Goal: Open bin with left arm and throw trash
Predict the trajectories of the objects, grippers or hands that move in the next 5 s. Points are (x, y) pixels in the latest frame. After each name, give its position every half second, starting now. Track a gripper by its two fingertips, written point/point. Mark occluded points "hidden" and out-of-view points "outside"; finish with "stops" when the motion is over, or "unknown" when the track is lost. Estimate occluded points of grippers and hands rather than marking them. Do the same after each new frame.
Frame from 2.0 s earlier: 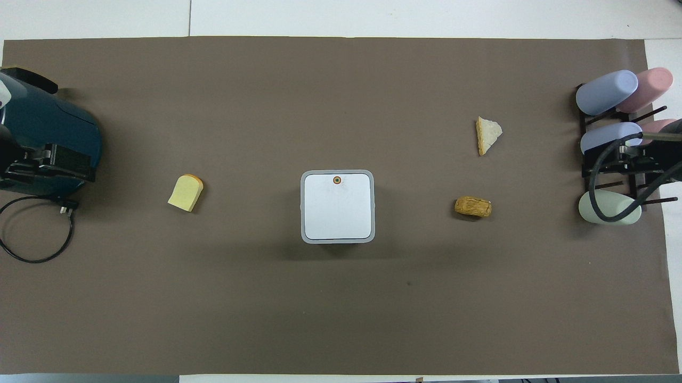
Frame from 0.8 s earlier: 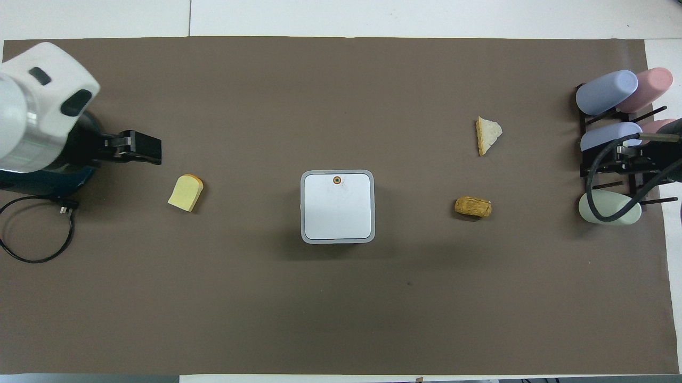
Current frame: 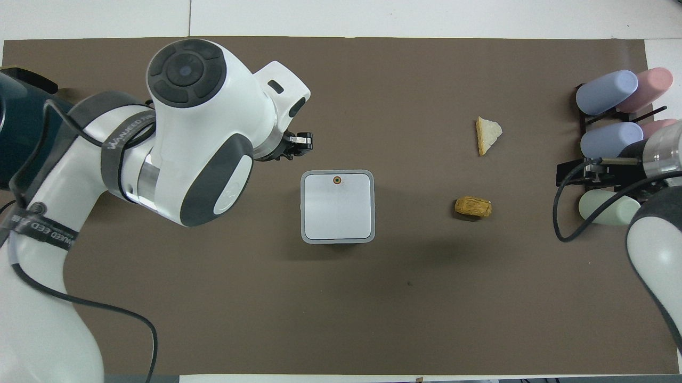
white bin lid: (338, 206) (338, 206) (338, 206) (338, 206) (338, 206) (338, 206) (338, 206) (338, 206) (338, 208) (337, 219) (337, 233)
golden brown nugget: (473, 206) (473, 206) (473, 206) (473, 206) (473, 206) (473, 206) (479, 196) (498, 192) (509, 196) (457, 192) (382, 183)
robot's left gripper: (294, 150)/(292, 150) (327, 162)/(327, 162) (335, 170)/(335, 170) (333, 174)/(333, 174) (332, 176)/(332, 176) (333, 176)/(333, 176) (333, 176)/(333, 176) (333, 176)/(332, 176) (318, 177)/(317, 177) (259, 169)/(258, 169) (189, 164)/(153, 158)
robot's right gripper: (599, 192)/(547, 189) (543, 201)/(499, 201) (508, 194)/(469, 196) (499, 202)/(461, 204) (492, 201)/(456, 204) (486, 203)/(456, 206) (495, 191)/(464, 191) (521, 193)/(485, 191) (533, 190)/(494, 188) (449, 190)/(413, 182) (377, 188)/(343, 180)

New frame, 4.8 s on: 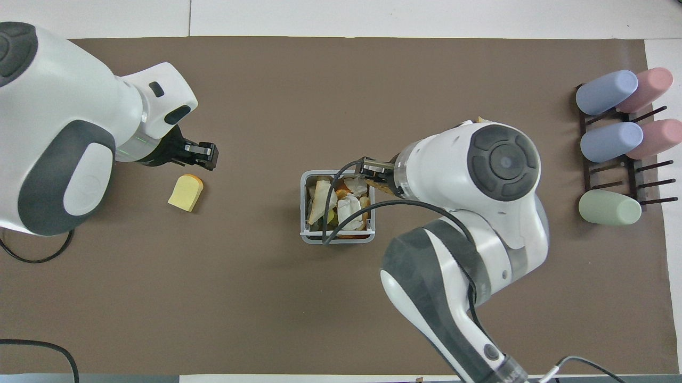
golden brown nugget: (382, 183) hidden hidden hidden hidden (356, 186) stops
yellow cake piece: (185, 193) (185, 193) (185, 193) (185, 193) (185, 192) (188, 175) (243, 163) (329, 183) (326, 195) (329, 212) (327, 203)
robot's left gripper: (209, 162)/(183, 159) (177, 166)/(136, 158) (195, 179)/(159, 171) (198, 185)/(163, 176) (194, 186)/(175, 181) (183, 172)/(179, 171) (241, 137)/(238, 137) (329, 167)/(326, 167) (326, 185)/(323, 185) (333, 200)/(331, 200) (340, 197)/(322, 197)
robot's right gripper: (402, 183)/(367, 174) (356, 195)/(323, 189) (361, 191)/(328, 186) (366, 193)/(324, 188) (382, 191)/(339, 184) (482, 159)/(435, 159) (570, 151)/(520, 150) (553, 134)/(510, 132) (518, 136)/(480, 135) (496, 148)/(462, 146) (486, 145)/(478, 144)

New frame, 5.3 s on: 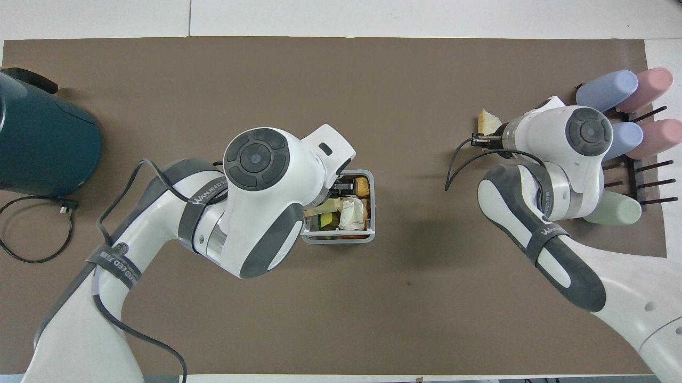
triangular bread piece: (488, 128) (489, 136) (420, 152) (376, 170) (353, 189) (347, 196) stops
robot's left gripper: (343, 188)/(304, 188) (329, 174)/(284, 176) (207, 146)/(157, 150) (121, 161)/(66, 162) (109, 175)/(50, 175) (108, 161)/(49, 161) (109, 186)/(50, 185) (108, 176)/(49, 176) stops
robot's right gripper: (487, 144)/(484, 144) (489, 157)/(485, 157) (419, 175)/(416, 174) (365, 201)/(361, 200) (347, 216)/(344, 216) (356, 219)/(331, 218) (375, 211)/(330, 208) (469, 153)/(425, 151) (550, 133)/(504, 133) (588, 147)/(534, 148) (608, 161)/(549, 162)

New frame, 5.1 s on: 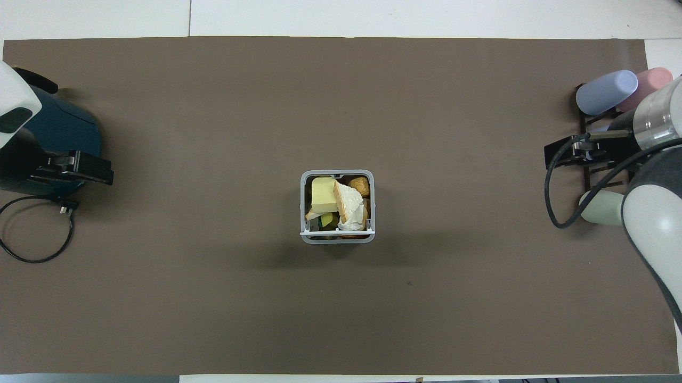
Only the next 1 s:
robot's right gripper: (608, 162)/(550, 162) (611, 166)/(553, 166) (617, 174)/(558, 173)

